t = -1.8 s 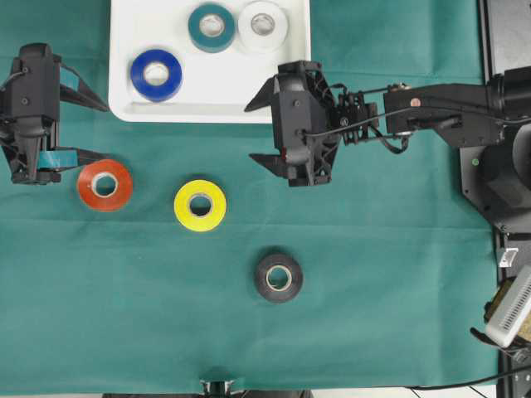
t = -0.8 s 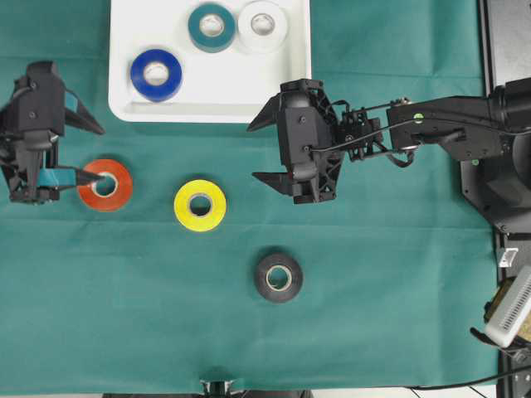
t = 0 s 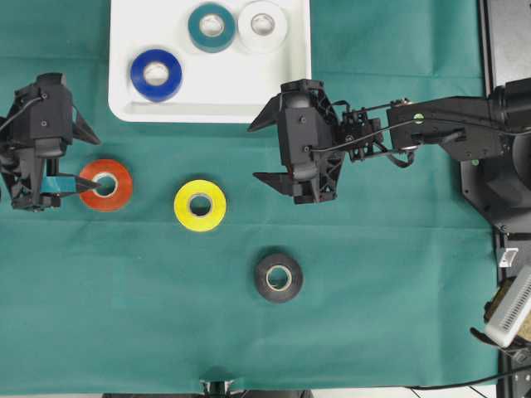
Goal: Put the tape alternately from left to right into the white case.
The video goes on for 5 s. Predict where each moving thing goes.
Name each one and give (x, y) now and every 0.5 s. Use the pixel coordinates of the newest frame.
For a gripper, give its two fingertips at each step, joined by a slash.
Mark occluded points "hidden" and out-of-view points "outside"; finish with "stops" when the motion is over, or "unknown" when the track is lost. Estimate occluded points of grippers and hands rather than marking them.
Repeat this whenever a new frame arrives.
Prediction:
red tape roll: (105, 185) (105, 185) (105, 185) (106, 184) (104, 188) (101, 196) (113, 160) (135, 95) (154, 35) (159, 12) (159, 16)
robot's left gripper: (99, 136)/(99, 190) (100, 137)/(101, 190) (110, 143)/(112, 194) (112, 160)/(112, 174) (110, 165)/(110, 179) (107, 176)/(106, 191) (116, 147)/(116, 162) (132, 70)/(137, 84) (153, 14)/(160, 27) outside outside/(161, 4)

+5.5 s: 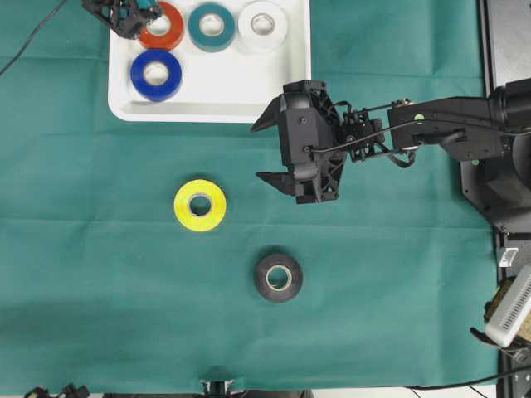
robot's left gripper: outside/(167, 16) (147, 6)/(169, 55) (148, 70)/(158, 125) (141, 120)/(140, 177) (141, 124)/(139, 181) (141, 124)/(139, 181) (140, 124)/(138, 181) stops
robot's right gripper: (259, 179)/(258, 129) (259, 179)/(258, 128) (259, 179)/(258, 128) (259, 179)/(258, 128) (259, 179)/(258, 129) (232, 195)/(231, 144) (207, 199)/(206, 150) (201, 203)/(203, 154) (196, 202)/(201, 156) (191, 199)/(195, 161) (193, 191)/(193, 184)

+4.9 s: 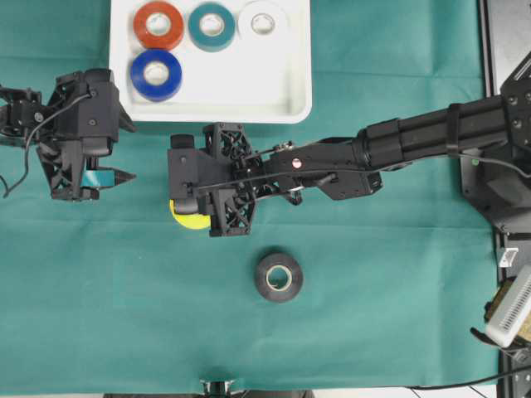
yellow tape roll: (195, 203) (202, 201) (215, 188) (230, 149) (249, 99) (260, 78) (265, 72) stops
robot's right gripper: (193, 190)/(193, 184) (201, 187)/(202, 181) (211, 182)/(212, 176) (233, 134)/(234, 128) (250, 82)/(252, 77) (270, 56)/(273, 51) (271, 57)/(273, 52) (270, 58)/(275, 48) (265, 76)/(285, 34) (255, 92)/(272, 48) (253, 126)/(265, 79)

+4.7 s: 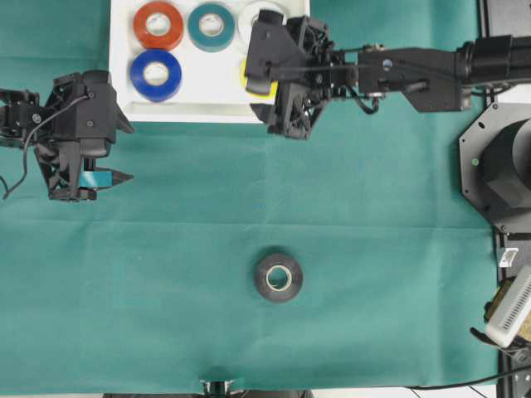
robot's left gripper: (133, 125)/(132, 182) (136, 125)/(134, 182) (152, 149)/(148, 208) (190, 173)/(186, 230) (229, 202)/(231, 257) (254, 229)/(265, 282) (256, 239)/(274, 287) (260, 237)/(281, 284) (262, 250)/(270, 267) (263, 253)/(268, 265) (261, 260)/(266, 273)
robot's right gripper: (250, 108)/(265, 62) (252, 127)/(264, 80) (252, 127)/(263, 81) (257, 132)/(267, 86) (258, 131)/(268, 85) (258, 131)/(268, 85) (260, 133)/(270, 87) stops

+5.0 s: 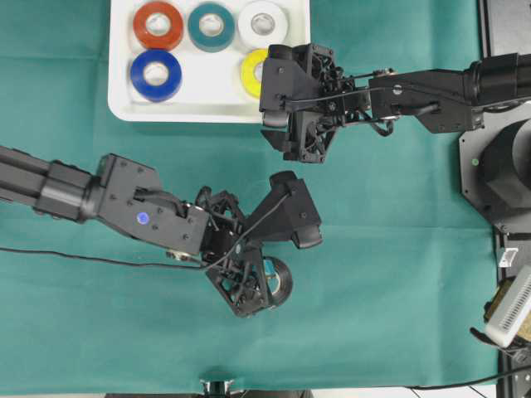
black tape roll: (268, 281) (249, 266) (222, 194) (215, 157) (218, 111) (218, 93) (217, 87) (217, 81) stops
robot's left gripper: (261, 260)/(266, 273) (245, 247)/(249, 260) (214, 177)/(221, 188) (207, 136)/(214, 147) (210, 82)/(217, 93) (210, 73)/(218, 84) (200, 59)/(225, 100) (197, 63)/(221, 104) (185, 100)/(201, 147) (163, 127)/(173, 177) (142, 134)/(147, 187)

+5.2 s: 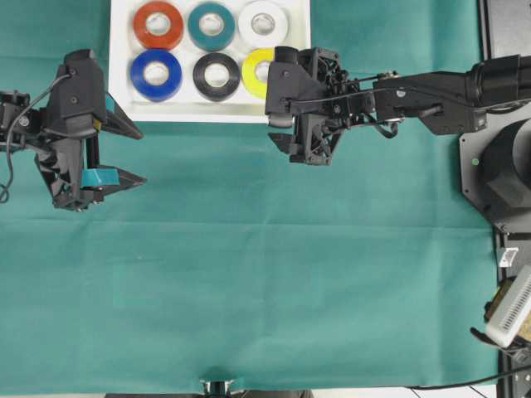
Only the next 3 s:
robot's left gripper: (141, 132)/(145, 185) (139, 132)/(143, 185) (128, 146)/(126, 200) (123, 150)/(117, 205) (113, 148)/(107, 203) (113, 148)/(107, 204) (106, 139)/(99, 197)
robot's right gripper: (269, 138)/(279, 93) (267, 151)/(273, 103) (282, 173)/(283, 123) (301, 178)/(300, 128) (307, 178)/(306, 129) (307, 178)/(306, 128) (318, 174)/(316, 122)

